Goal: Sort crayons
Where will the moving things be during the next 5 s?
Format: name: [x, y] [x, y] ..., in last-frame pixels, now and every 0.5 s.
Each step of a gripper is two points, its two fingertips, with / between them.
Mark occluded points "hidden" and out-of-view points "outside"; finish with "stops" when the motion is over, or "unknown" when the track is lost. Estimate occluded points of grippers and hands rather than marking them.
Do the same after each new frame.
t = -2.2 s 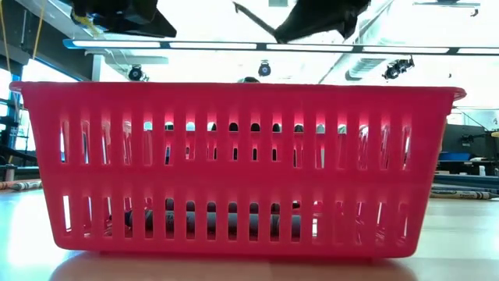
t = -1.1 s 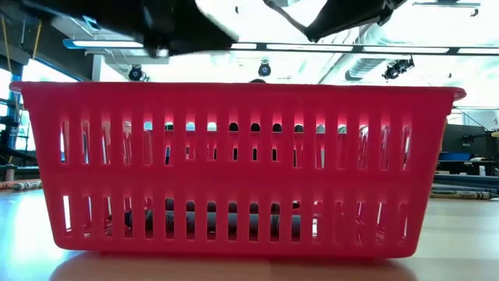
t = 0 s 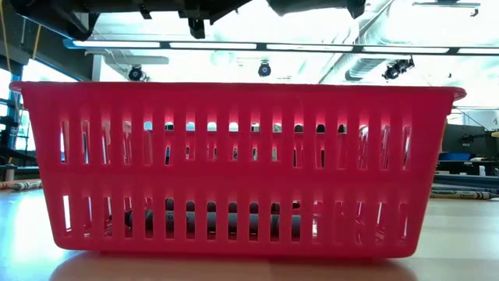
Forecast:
robot's left gripper: outside outside outside outside outside outside outside outside outside [159, 81]/[160, 73] [207, 107]/[208, 106]
robot's right gripper: [275, 11]/[275, 11] [278, 15]/[278, 16] [308, 28]/[311, 35] [345, 58]/[346, 61] [348, 65]/[348, 67] [333, 82]/[337, 81] [326, 83]/[331, 83] [327, 84]/[332, 84] [327, 84]/[331, 83] [331, 87]/[334, 86] [334, 97]/[338, 94]

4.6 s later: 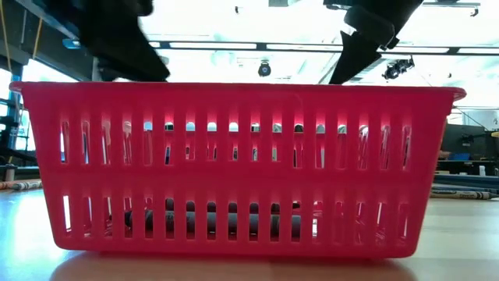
robot's left gripper: [172, 85]/[174, 79] [207, 110]/[208, 109] [214, 121]/[215, 122] [230, 140]/[228, 143] [233, 157]/[232, 160] [236, 160]/[234, 162] [237, 156]/[236, 159] [234, 158]/[232, 162] [236, 158]/[229, 164] [234, 172]/[226, 177] [236, 172]/[227, 177]
robot's right gripper: [331, 88]/[334, 87] [334, 98]/[338, 95] [342, 107]/[346, 102] [345, 110]/[349, 106] [367, 113]/[369, 108] [368, 114]/[370, 109] [368, 114]/[370, 109] [367, 114]/[369, 109] [365, 114]/[367, 109] stops

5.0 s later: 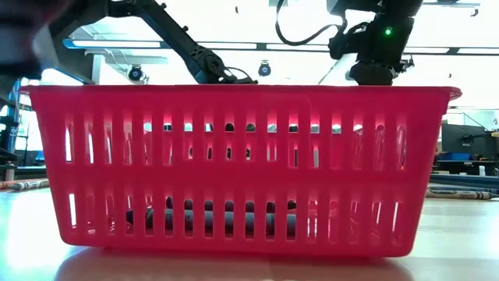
red plastic basket: [239, 169] [240, 169] [242, 169] [254, 169] [272, 168] stops
gray and black marker: [214, 222] [215, 221] [216, 220] [230, 216] [251, 209] stops
red crayon: hidden hidden hidden hidden hidden hidden [252, 94] [255, 67] [258, 33] [260, 21] [264, 16]
robot's left gripper: [236, 172]/[227, 177] [235, 172]/[225, 176] [234, 175]/[224, 180] [236, 178]/[226, 182] [230, 179]/[227, 180] [237, 164]/[237, 164] [236, 122]/[236, 122] [252, 66]/[252, 66] [258, 43]/[258, 43] [261, 27]/[261, 27] [264, 27]/[264, 27]
robot's right gripper: [361, 114]/[364, 109] [360, 113]/[363, 109] [358, 113]/[361, 109] [356, 113]/[359, 108] [356, 113]/[359, 108] [356, 113]/[359, 108] [358, 121]/[363, 116] [290, 51]/[296, 58] [274, 22]/[278, 32] [271, 13]/[276, 23] [271, 1]/[275, 13]

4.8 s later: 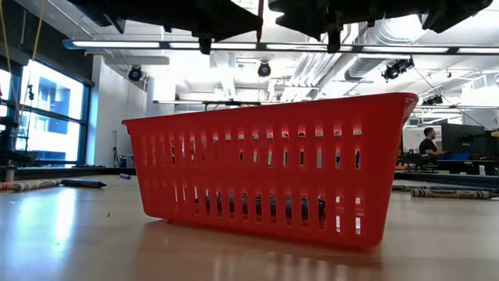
red crayon: [260, 18] [270, 13] [280, 14] [285, 25] [306, 36] [388, 37] [494, 50] hidden hidden hidden hidden
robot's left gripper: [261, 24]/[261, 24] [270, 28]/[270, 28] [283, 23]/[283, 23] [283, 24]/[283, 23] [279, 31]/[284, 22] [278, 38]/[283, 29] [278, 38]/[283, 29] [280, 33]/[285, 24] [279, 38]/[281, 28] [276, 43]/[278, 34] [239, 47]/[245, 47]
robot's right gripper: [270, 7]/[275, 18] outside/[275, 10] outside/[273, 10] [272, 6]/[272, 7] [289, 35]/[289, 35] [365, 44]/[365, 44] outside outside outside [413, 69]/[422, 73] [329, 108]/[334, 105]

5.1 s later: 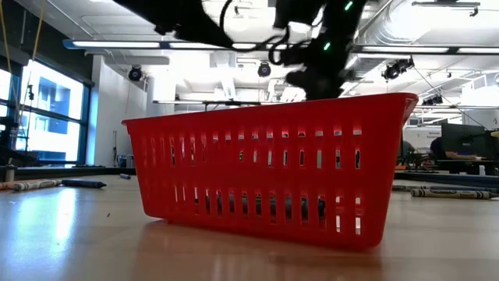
red plastic basket: [272, 168] [272, 168] [272, 168] [272, 168] [272, 168] [272, 168] [272, 168] [262, 168] [248, 169] stops
gray and black marker: [254, 208] [254, 208] [254, 208] [254, 208] [254, 208] [254, 208] [254, 208] [251, 205] [244, 204] [238, 205] [238, 205]
robot's left gripper: [227, 44]/[232, 45] [204, 34]/[210, 35] [203, 40]/[210, 41] [189, 53]/[196, 56] [179, 58]/[185, 60] [174, 64]/[179, 67] stops
robot's right gripper: [308, 124]/[313, 121] [271, 136]/[275, 135] [275, 133]/[281, 135] [276, 144]/[281, 146] [285, 142]/[284, 140] [280, 157]/[277, 155] [281, 170]/[277, 168] [280, 170]/[274, 168] [279, 178]/[273, 176] [285, 179]/[284, 178] [277, 130]/[277, 130]

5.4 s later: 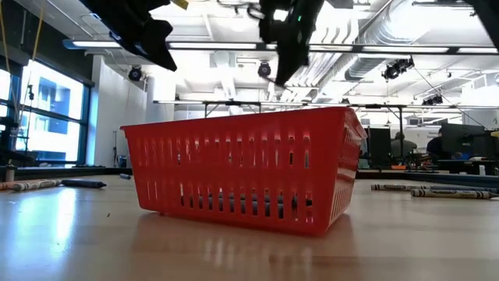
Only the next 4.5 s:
reddish-brown crayon: [278, 84] [331, 51] [412, 44] [496, 33] hidden hidden hidden hidden hidden hidden
robot's left gripper: [170, 66]/[177, 68] [170, 66]/[176, 69] [172, 65]/[178, 66] [173, 63]/[180, 65] [173, 63]/[180, 65] [177, 69]/[183, 69] [187, 91]/[192, 92] [193, 90]/[198, 90] stops
robot's right gripper: [282, 82]/[282, 82] [329, 50]/[329, 50] [424, 46]/[424, 46] outside outside outside outside [453, 125]/[451, 123] [426, 131]/[424, 131] [457, 169]/[453, 169]

